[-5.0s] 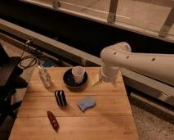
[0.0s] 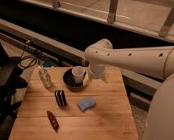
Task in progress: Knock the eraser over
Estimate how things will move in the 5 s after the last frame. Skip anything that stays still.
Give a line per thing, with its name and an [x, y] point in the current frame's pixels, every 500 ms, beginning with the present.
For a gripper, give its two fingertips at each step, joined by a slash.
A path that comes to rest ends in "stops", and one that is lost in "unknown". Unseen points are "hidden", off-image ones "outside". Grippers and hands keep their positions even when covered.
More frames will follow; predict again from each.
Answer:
robot's right gripper: [86, 85]/[106, 82] [85, 84]/[104, 81] [87, 85]/[102, 82] [83, 88]/[86, 88] [75, 93]/[76, 93] [70, 91]/[71, 91] [67, 90]/[68, 90] [65, 91]/[66, 91] [65, 91]/[66, 91] [64, 92]/[65, 92] [64, 93]/[65, 93]

